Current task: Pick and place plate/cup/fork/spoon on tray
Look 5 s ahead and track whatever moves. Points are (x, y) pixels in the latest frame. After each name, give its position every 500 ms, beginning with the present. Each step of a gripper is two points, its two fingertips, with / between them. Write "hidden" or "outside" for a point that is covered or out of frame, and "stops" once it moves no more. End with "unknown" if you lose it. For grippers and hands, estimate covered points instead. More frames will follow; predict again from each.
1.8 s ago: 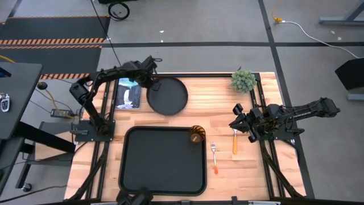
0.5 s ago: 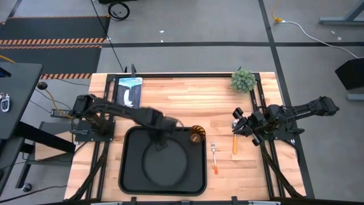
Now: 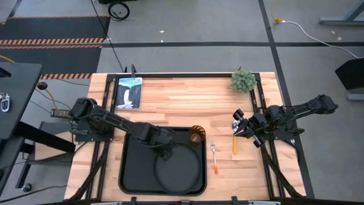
left gripper: (168, 158)/(164, 156) (169, 157)/(166, 155) (170, 150)/(163, 151) (164, 147)/(158, 153) (157, 151)/(153, 161) (157, 153)/(153, 165) (159, 155)/(155, 167) (157, 154)/(154, 167) (151, 154)/(150, 166) (149, 156)/(149, 169) (147, 159)/(147, 172)
right gripper: (233, 134)/(234, 136) (234, 135)/(235, 137) (224, 131)/(224, 133) (224, 131)/(225, 134) (216, 148)/(219, 154) (211, 158)/(216, 163) (210, 161)/(217, 165) (211, 161)/(217, 164) (212, 159)/(217, 161) (212, 160)/(214, 161) (208, 163)/(210, 165)

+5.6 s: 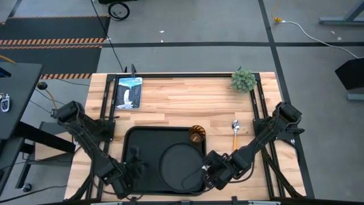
fork with orange handle: (206, 167) (192, 162) (178, 157) (173, 157) (173, 165) (172, 168) (171, 169) (170, 169) (162, 168) (150, 163) (145, 158)
left gripper: (144, 163)/(145, 177) (154, 159)/(156, 172) (164, 154)/(167, 167) (171, 151)/(173, 164) (174, 160)/(173, 172) (175, 164)/(173, 174) (174, 167)/(173, 173) (173, 169)/(172, 172) (165, 167)/(164, 169) (152, 159)/(151, 162) (147, 152)/(145, 155)
right gripper: (203, 166)/(205, 169) (190, 161)/(191, 163) (176, 155)/(176, 157) (171, 154)/(170, 157) (172, 164)/(171, 166) (171, 167)/(171, 169) (171, 167)/(170, 170) (171, 167)/(170, 172) (176, 167)/(174, 175) (179, 166)/(177, 176) (174, 164)/(173, 173)

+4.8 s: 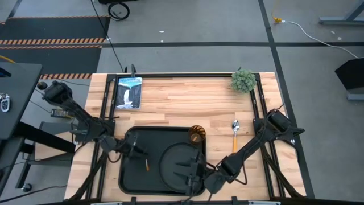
fork with orange handle: (146, 159) (143, 157) (141, 156) (142, 158) (142, 159) (144, 160) (144, 161) (145, 162) (147, 164) (149, 165) (150, 166)
left gripper: (148, 153)/(146, 155) (147, 150)/(144, 155) (144, 148)/(141, 155) (140, 150)/(136, 159) (145, 153)/(138, 163) (146, 156)/(142, 165) (144, 158)/(144, 165) (145, 161)/(146, 164) (146, 162)/(148, 165) (148, 164)/(150, 166) (148, 165)/(151, 167)
right gripper: (175, 163)/(173, 173) (174, 164)/(172, 173) (173, 161)/(171, 170) (172, 152)/(169, 162) (170, 155)/(169, 167) (169, 157)/(169, 166) (170, 161)/(170, 170) (169, 165)/(170, 174) (169, 168)/(171, 177) (169, 171)/(171, 180) (168, 172)/(171, 181)

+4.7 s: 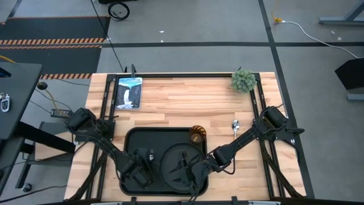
spoon with yellow handle: (235, 137) (235, 137) (235, 137) (235, 137) (235, 137) (235, 137) (235, 137) (235, 138) (237, 140) (222, 148) (210, 144)
left gripper: (148, 165)/(151, 166) (148, 165)/(151, 167) (149, 165)/(152, 167) (151, 162)/(155, 170) (155, 161)/(158, 170) (160, 159)/(161, 171) (161, 159)/(161, 171) (161, 159)/(160, 172) (161, 159)/(160, 172) (173, 156)/(175, 165) (178, 150)/(183, 159)
right gripper: (168, 172)/(171, 181) (170, 171)/(173, 180) (180, 167)/(183, 177) (206, 159)/(208, 170) (217, 149)/(222, 156) (229, 139)/(236, 142) (232, 137)/(238, 139) (232, 138)/(236, 139) (235, 140)/(237, 141) (220, 147)/(221, 149) (208, 143)/(208, 146)

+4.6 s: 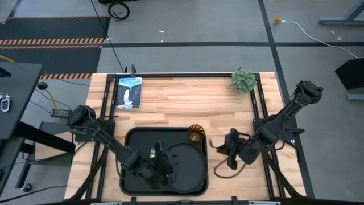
spoon with yellow handle: (218, 150) (208, 143) (198, 136) (196, 136) (197, 137) (196, 137) (187, 142) (173, 151) (158, 159) (153, 160) (148, 161)
left gripper: (176, 155)/(179, 163) (179, 149)/(183, 158) (182, 142)/(188, 152) (184, 140)/(190, 150) (185, 139)/(190, 148) (186, 140)/(189, 145) (179, 148)/(181, 150) (166, 158)/(168, 161) (153, 169)/(156, 171) (148, 170)/(152, 172) (144, 171)/(147, 173)
right gripper: (216, 148)/(217, 151) (207, 142)/(206, 145) (197, 136)/(196, 138) (195, 135)/(194, 138) (195, 137)/(194, 140) (196, 137)/(193, 142) (198, 138)/(194, 147) (200, 142)/(198, 152) (202, 146)/(202, 158) (202, 148)/(201, 159) (202, 150)/(200, 161)

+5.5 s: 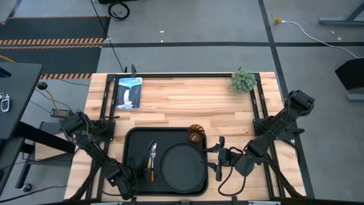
spoon with yellow handle: (150, 158) (146, 163) (142, 163) (137, 162) (138, 163) (139, 163) (140, 164) stops
left gripper: (147, 169)/(150, 170) (142, 174)/(145, 175) (136, 172)/(139, 173) (130, 170)/(133, 172) (133, 169)/(136, 171) (132, 168)/(139, 175) (133, 167)/(141, 175) (136, 167)/(143, 174) (137, 161)/(146, 168) (141, 152)/(149, 161) (153, 133)/(153, 152)
right gripper: (202, 150)/(200, 162) (202, 151)/(200, 162) (202, 151)/(200, 162) (201, 152)/(200, 162) (201, 152)/(200, 162) (201, 152)/(200, 163) (201, 152)/(200, 163) (201, 152)/(201, 163) (205, 148)/(205, 158) (208, 140)/(208, 149) (213, 118)/(213, 125)

